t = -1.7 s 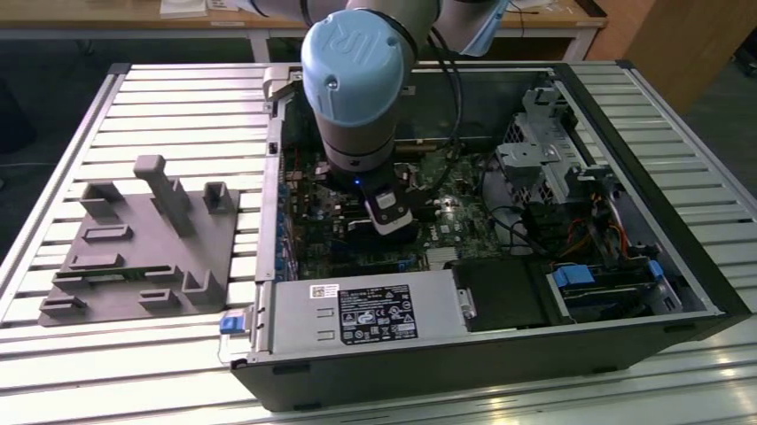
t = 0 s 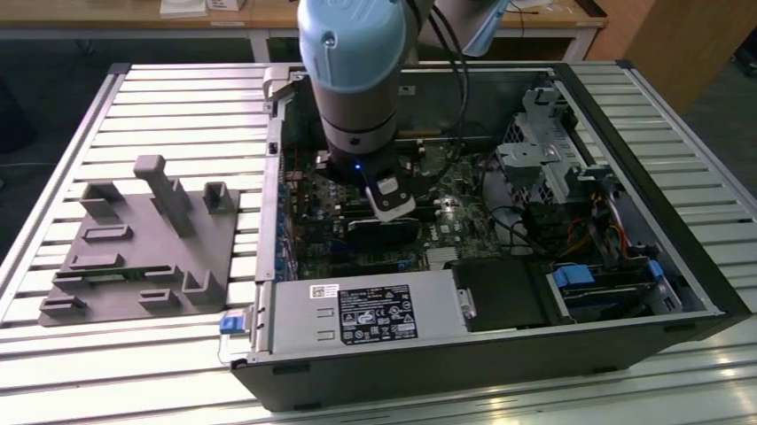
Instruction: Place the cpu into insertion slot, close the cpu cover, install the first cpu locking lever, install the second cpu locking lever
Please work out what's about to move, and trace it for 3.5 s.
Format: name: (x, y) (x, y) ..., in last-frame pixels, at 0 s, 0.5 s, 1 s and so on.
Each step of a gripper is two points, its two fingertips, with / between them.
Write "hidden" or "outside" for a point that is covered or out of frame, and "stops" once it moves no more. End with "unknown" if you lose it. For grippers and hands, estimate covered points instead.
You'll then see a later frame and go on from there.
gripper: (368, 196)/(367, 196) (373, 198)/(372, 198) (384, 198)/(384, 198) (387, 197)/(387, 197) (390, 196)/(389, 196) (391, 193)/(391, 193) (391, 186)/(391, 186) (392, 180)/(392, 180)

